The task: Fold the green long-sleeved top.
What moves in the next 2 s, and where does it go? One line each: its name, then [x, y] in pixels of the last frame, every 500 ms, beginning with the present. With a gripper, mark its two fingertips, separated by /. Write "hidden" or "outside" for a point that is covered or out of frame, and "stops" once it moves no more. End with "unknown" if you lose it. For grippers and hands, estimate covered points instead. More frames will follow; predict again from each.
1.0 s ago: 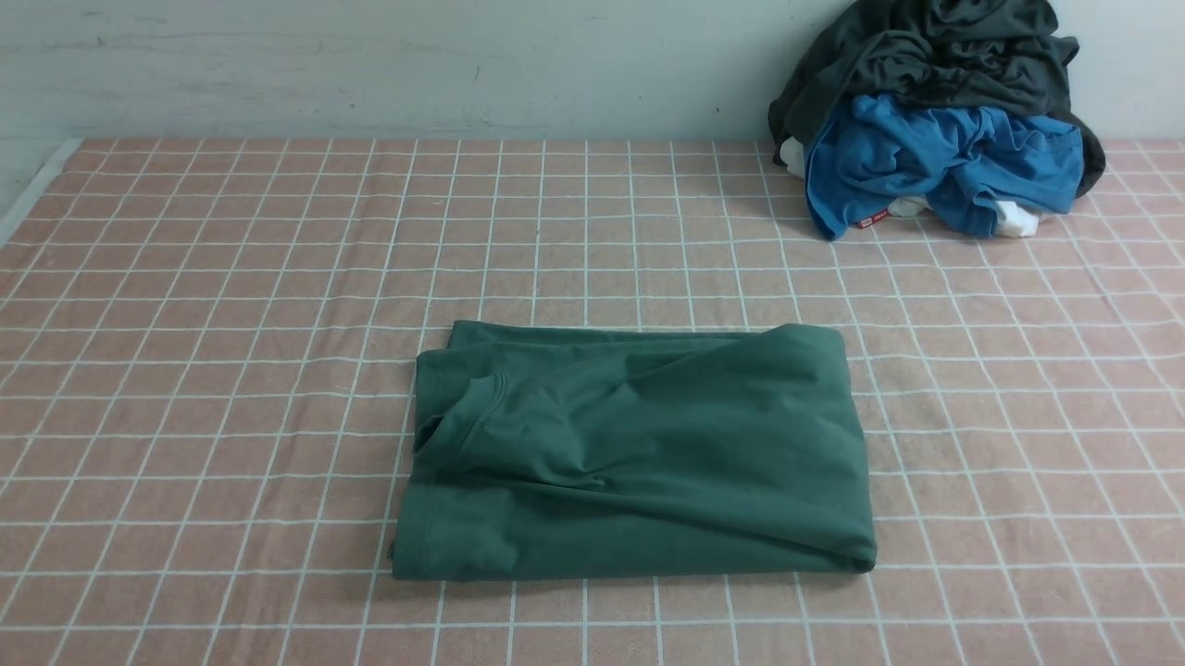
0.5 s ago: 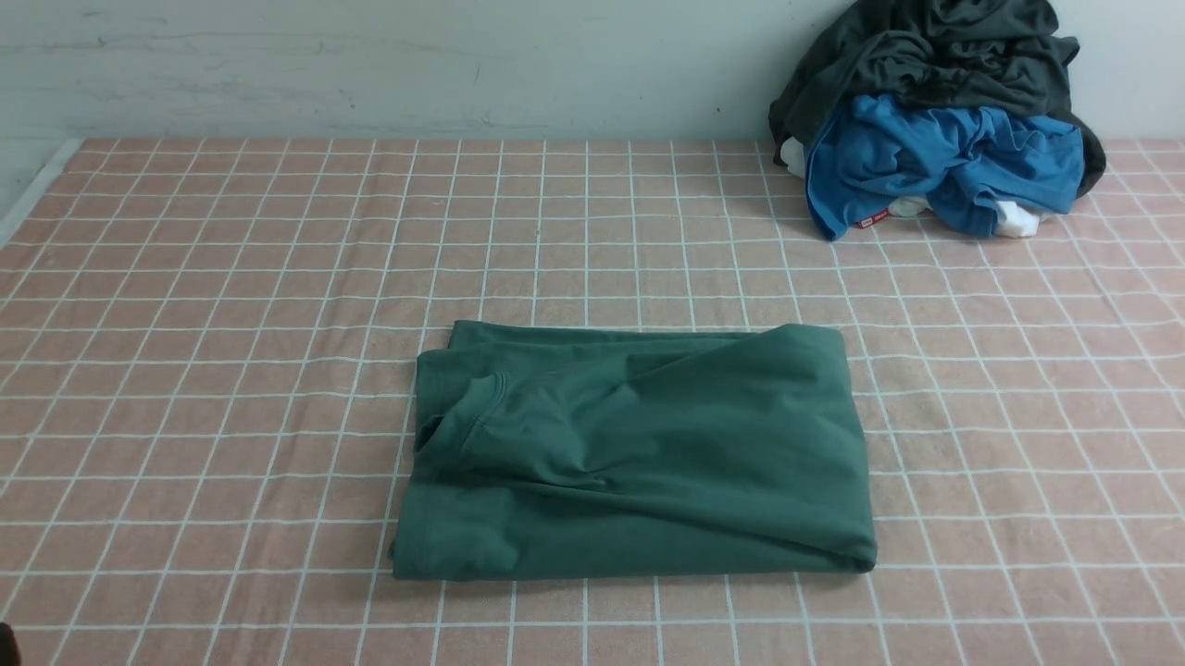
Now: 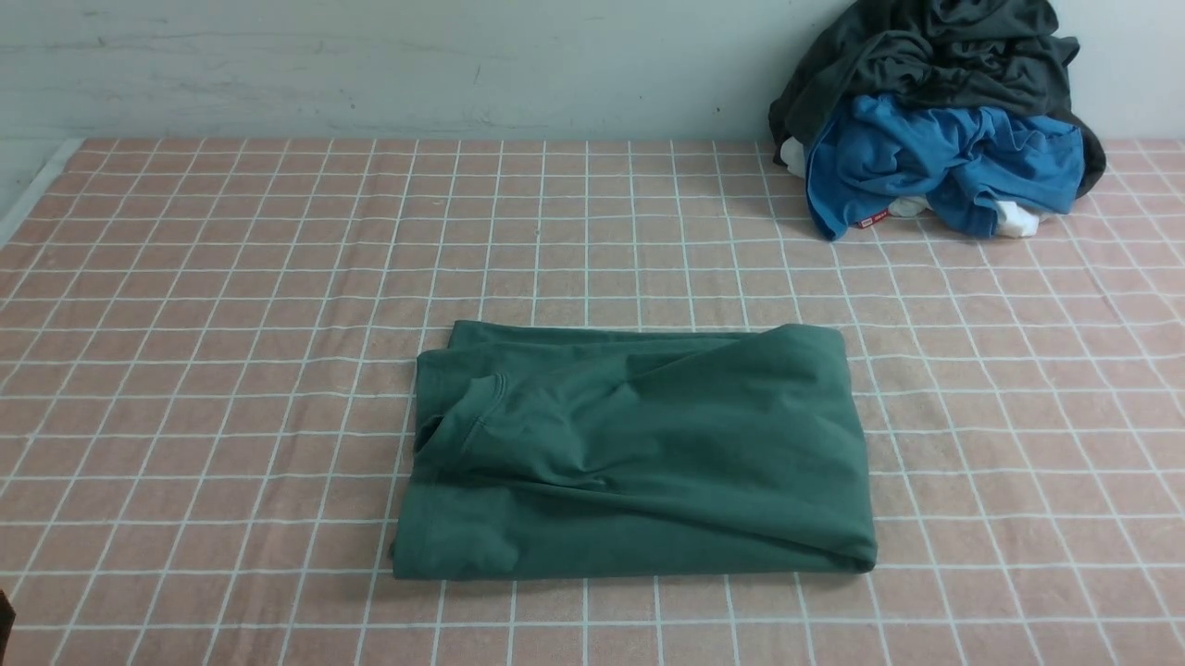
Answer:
robot's left gripper: [4, 606]/[4, 606] outside stops

